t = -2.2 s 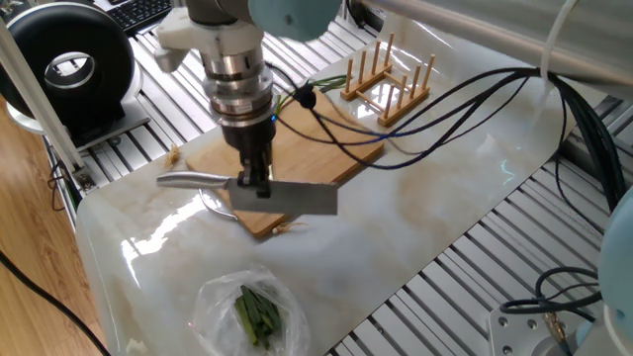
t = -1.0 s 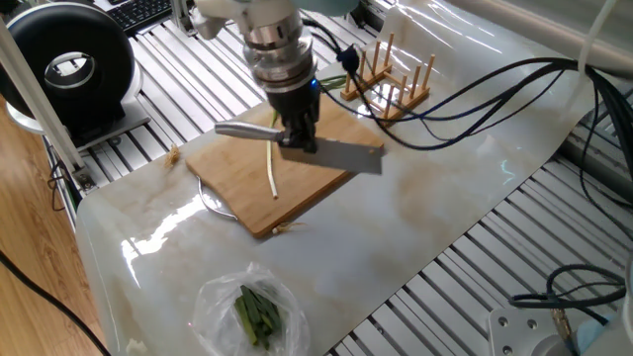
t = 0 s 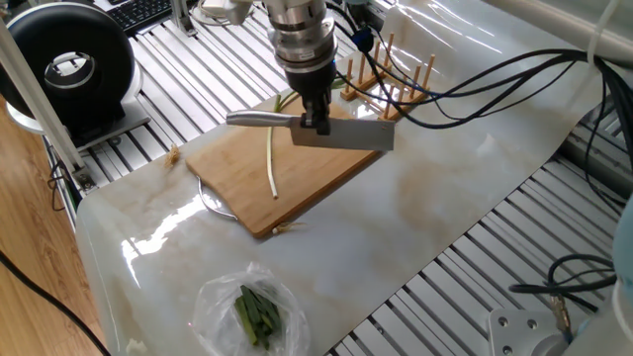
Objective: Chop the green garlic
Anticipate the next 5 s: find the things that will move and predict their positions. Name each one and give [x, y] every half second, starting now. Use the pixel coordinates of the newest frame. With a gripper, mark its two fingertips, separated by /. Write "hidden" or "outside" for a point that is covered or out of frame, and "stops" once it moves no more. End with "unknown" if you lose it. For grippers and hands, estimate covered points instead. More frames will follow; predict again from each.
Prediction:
steel cleaver: [320, 131] [304, 133] [283, 135] [271, 138] [267, 142] [266, 147] [265, 152] [264, 151] [263, 146] [260, 141] [258, 135]
gripper: [325, 133]/[325, 133] [307, 136]/[307, 135] [287, 138]/[287, 137] [276, 141]/[276, 141] [272, 145]/[272, 145] [272, 150]/[272, 150] [272, 155]/[272, 155] [270, 155]/[270, 155] [273, 146]/[273, 145] [273, 137]/[273, 137] [265, 139]/[265, 138]

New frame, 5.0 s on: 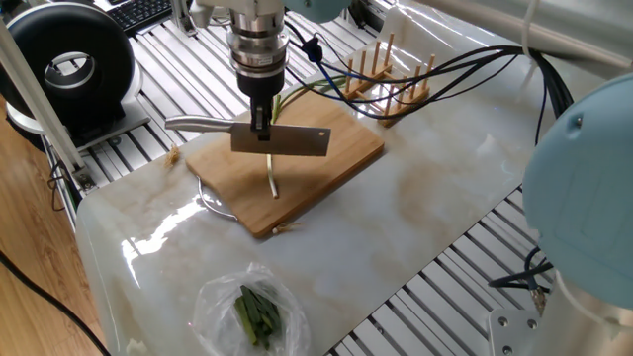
steel cleaver: [258, 135] [262, 141] [266, 147] [268, 151] [267, 154] [265, 153] [264, 155] [264, 157] [263, 158] [257, 160] [253, 159]
gripper: [264, 139]/[264, 139] [263, 144]/[263, 143] [272, 150]/[272, 150] [274, 155]/[274, 155] [273, 157]/[273, 156] [272, 156]/[272, 155] [270, 158]/[270, 157] [269, 160]/[269, 160] [264, 166]/[264, 165] [262, 164]/[262, 164] [257, 161]/[258, 160]

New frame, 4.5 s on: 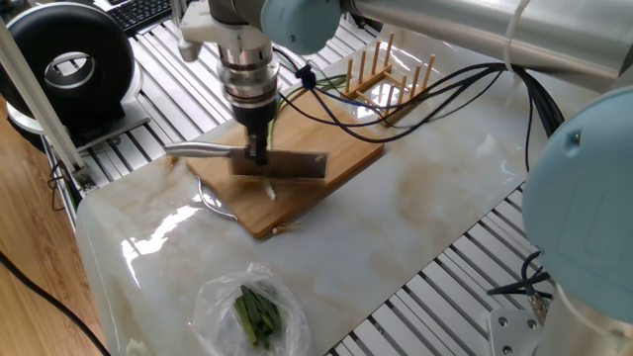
steel cleaver: [257, 160] [253, 159] [251, 157] [253, 147] [258, 134] [264, 122] [265, 118] [265, 122] [265, 126] stops
gripper: [263, 166]/[263, 165] [258, 160]/[258, 160] [256, 163]/[256, 162] [255, 154]/[255, 153] [263, 139]/[263, 139] [269, 126]/[269, 126] [270, 121]/[270, 121] [269, 124]/[269, 123] [268, 129]/[268, 129] stops

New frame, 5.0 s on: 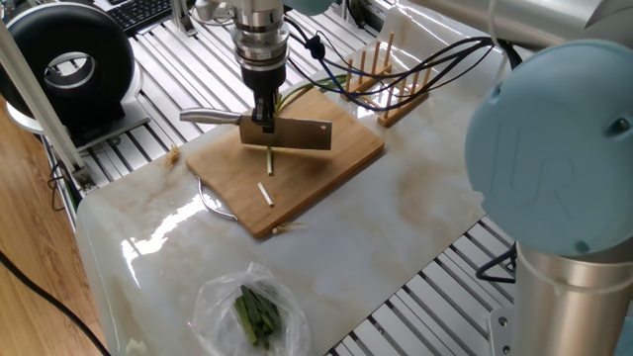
steel cleaver: [265, 129] [266, 130] [266, 133] [264, 135] [261, 139] [263, 143] [266, 147] [267, 151] [265, 155] [263, 158] [262, 160]
long green garlic stalk: [288, 111] [289, 111] [289, 113] [286, 116] [284, 120] [285, 122] [287, 126] [287, 129] [286, 131] stops
short pale green garlic piece: [270, 160] [270, 162] [270, 164] [268, 167] [265, 173] [269, 177] [273, 182] [273, 187] [272, 190] stops
gripper: [267, 132]/[268, 132] [268, 134]/[269, 134] [268, 135]/[268, 135] [266, 139]/[266, 138] [263, 143]/[264, 143] [265, 146]/[265, 146] [268, 150]/[269, 149] [269, 154]/[270, 154] [268, 157]/[268, 157] [266, 161]/[266, 161] [265, 163]/[265, 163]

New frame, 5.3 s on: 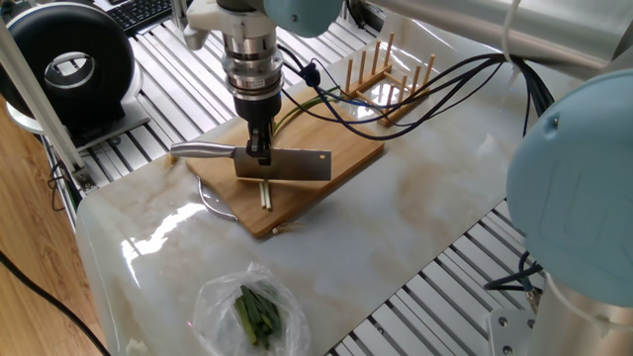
steel cleaver: [261, 161] [261, 161] [260, 161] [262, 160] [262, 160] [263, 157] [266, 149] [268, 140] [269, 135] [266, 133] [264, 129]
long green garlic stalk: [283, 133] [283, 132] [284, 130] [286, 126] stops
gripper: [264, 164]/[265, 164] [264, 164]/[264, 164] [263, 165]/[264, 164] [266, 163]/[267, 162] [264, 164]/[264, 163] [266, 159]/[266, 159] [268, 153]/[269, 153] [272, 144]/[272, 143] [272, 138]/[272, 138] [267, 137]/[268, 137] [266, 134]/[266, 133]

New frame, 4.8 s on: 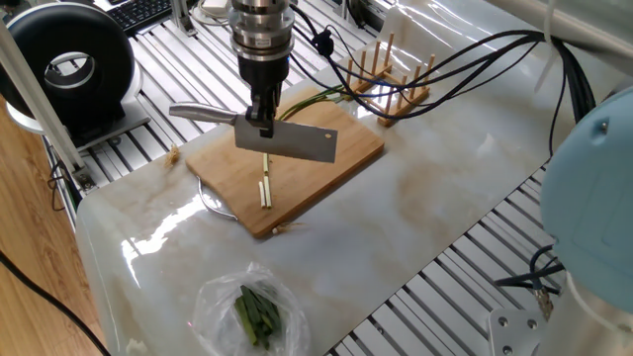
steel cleaver: [263, 133] [265, 125] [261, 118] [253, 116] [256, 120] [257, 126] [258, 130] [258, 131] [261, 130] stops
gripper: [266, 137]/[266, 136] [267, 130]/[268, 130] [265, 123]/[265, 123] [256, 121]/[256, 120] [256, 125]/[257, 124] [261, 129]/[261, 129] [260, 133]/[261, 132] [261, 135]/[262, 135] [264, 132]/[264, 131] stops

